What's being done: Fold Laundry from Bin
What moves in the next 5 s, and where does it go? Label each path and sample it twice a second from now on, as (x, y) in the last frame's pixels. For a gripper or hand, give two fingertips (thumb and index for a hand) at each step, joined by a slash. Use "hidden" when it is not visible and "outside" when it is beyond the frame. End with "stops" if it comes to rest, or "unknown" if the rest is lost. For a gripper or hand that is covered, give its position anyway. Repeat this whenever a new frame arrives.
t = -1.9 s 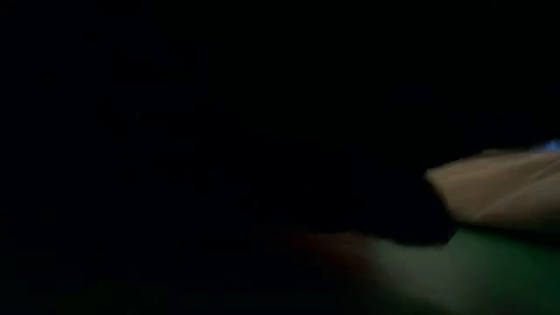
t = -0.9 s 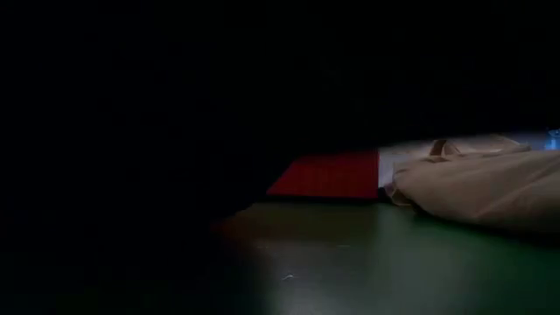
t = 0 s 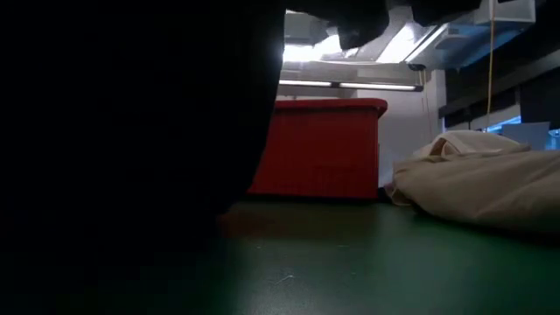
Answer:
dark blue jeans: (131, 123) (184, 123) (175, 121) (166, 119) (157, 118) (167, 125) (151, 139) (143, 151) (140, 162) (114, 166) (114, 169)
left gripper: outside outside outside outside outside outside (79, 53)/(83, 57) (67, 67)/(72, 72) (48, 92)/(53, 96) (22, 57)/(28, 60) (26, 68)/(35, 70)
right gripper: (267, 0)/(271, 7) outside outside (289, 22)/(293, 31) (283, 27)/(288, 36) outside (249, 74)/(254, 83) (240, 94)/(245, 102) (223, 127)/(229, 134) (247, 64)/(254, 91) (270, 4)/(280, 21)

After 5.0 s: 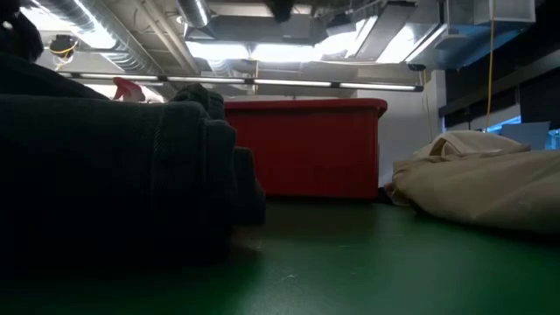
dark blue jeans: (114, 169) (116, 183) (119, 186) (124, 188) (124, 186) (124, 186) (124, 186) (121, 186) (112, 186) (104, 186) (104, 185)
left gripper: (26, 68)/(35, 70) (59, 116)/(67, 115) (67, 143)/(76, 139) (76, 123)/(85, 122) (89, 83)/(95, 78) (107, 130)/(117, 126) (112, 141)/(123, 136) (115, 145)/(124, 140) (100, 152)/(110, 147) (87, 157)/(98, 153) (90, 153)/(100, 149)
right gripper: (270, 4)/(280, 21) (102, 92)/(155, 119) (164, 140)/(181, 157) (181, 123)/(197, 138) (220, 45)/(230, 74) (210, 25)/(233, 69) (224, 94)/(264, 140) (208, 150)/(248, 192) (183, 149)/(217, 192) (161, 151)/(189, 190) (160, 155)/(178, 176)

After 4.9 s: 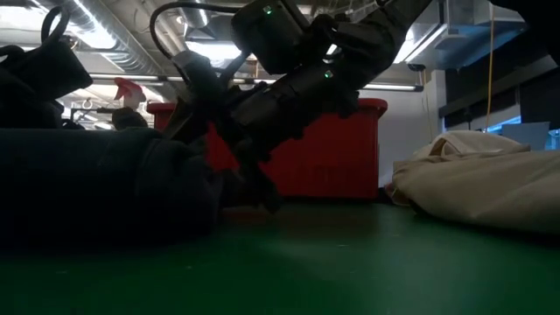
dark blue jeans: (101, 186) (120, 182) (160, 164) (227, 118) (277, 87) (303, 86) (308, 120) hidden hidden hidden hidden
left gripper: (87, 157)/(98, 153) (98, 136)/(108, 133) (118, 81)/(127, 79) (143, 38)/(150, 31) (157, 42)/(163, 31) (163, 51)/(170, 44) (169, 62)/(177, 59) (176, 61)/(184, 58) (179, 62)/(188, 60) (180, 66)/(190, 63) (185, 64)/(194, 62)
right gripper: (156, 159)/(175, 182) (179, 139)/(190, 153) (221, 107)/(228, 115) (267, 66)/(274, 72) (293, 47)/(300, 53) (314, 55)/(320, 60) (315, 94)/(321, 100) (325, 123)/(331, 127) (321, 120)/(336, 128) (286, 105)/(305, 112) (260, 97)/(276, 106)

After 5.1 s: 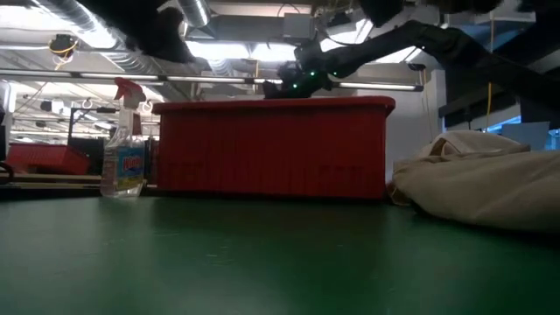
olive green garment: hidden hidden hidden hidden hidden hidden hidden hidden (247, 27) (216, 25) (206, 72)
left gripper: (187, 63)/(196, 60) (236, 63)/(249, 60) (253, 94)/(264, 91) (250, 114)/(263, 111) (247, 121)/(260, 118) (249, 119)/(256, 117) outside outside outside outside outside
right gripper: (259, 98)/(273, 108) (276, 107)/(293, 114) (277, 107)/(294, 114) (277, 107)/(295, 114) (277, 107)/(295, 114) (277, 107)/(295, 114) (287, 76)/(305, 85) (299, 38)/(317, 49) (309, 23)/(318, 39) (313, 12)/(325, 23) (301, 16)/(314, 24)
human hand: outside outside outside (163, 53)/(118, 66) (114, 88)/(68, 96) (90, 51)/(59, 53) outside outside outside outside outside

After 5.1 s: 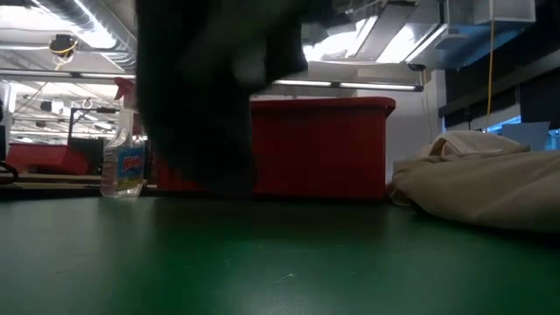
olive green garment: (206, 83) (157, 136) (165, 170) (165, 170) (165, 170) (165, 170) (166, 170) (172, 170) (181, 171) (211, 156) (276, 118)
left gripper: outside (185, 60)/(193, 57) (173, 32)/(217, 40) outside outside (136, 142)/(150, 136) (133, 169)/(150, 164) (179, 178)/(203, 164) (168, 184)/(182, 175) (162, 188)/(169, 182) outside
right gripper: (297, 18)/(311, 26) (298, 70)/(297, 99) (289, 63)/(285, 91) (295, 61)/(295, 90) (290, 116)/(304, 137) (285, 171)/(313, 183) (299, 186)/(309, 195) (306, 147)/(313, 156) (302, 144)/(309, 152) (300, 142)/(307, 151) outside

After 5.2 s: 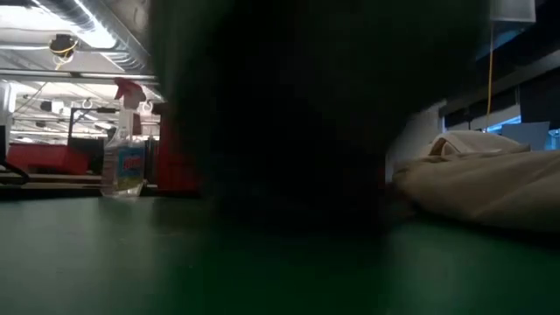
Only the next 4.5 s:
olive green garment: (306, 101) (274, 96) (257, 92) (259, 101) (270, 95) (309, 103) (172, 139) (188, 131) stops
right gripper: outside outside outside outside outside outside outside (297, 47)/(310, 44) (273, 45)/(285, 55) (255, 44)/(267, 63)

